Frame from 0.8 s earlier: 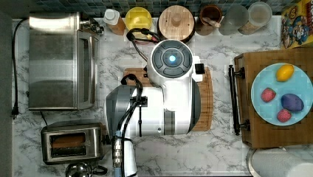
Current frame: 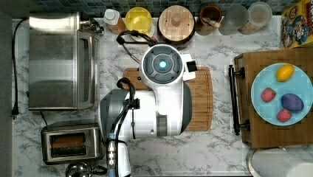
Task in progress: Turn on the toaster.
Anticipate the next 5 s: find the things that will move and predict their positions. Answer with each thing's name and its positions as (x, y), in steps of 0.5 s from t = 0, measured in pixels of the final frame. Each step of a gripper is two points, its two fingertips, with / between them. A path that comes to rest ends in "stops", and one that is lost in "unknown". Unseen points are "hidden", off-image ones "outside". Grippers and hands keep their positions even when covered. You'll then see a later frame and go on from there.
gripper: (159, 81)/(155, 79) (147, 93)/(142, 91) (132, 107)/(127, 106) (124, 120)/(120, 119) (118, 135)/(114, 135) (113, 139)/(109, 139) (111, 141)/(107, 141) (110, 143)/(106, 144) (114, 140)/(109, 140) (114, 138)/(110, 137) (114, 136)/(111, 136)

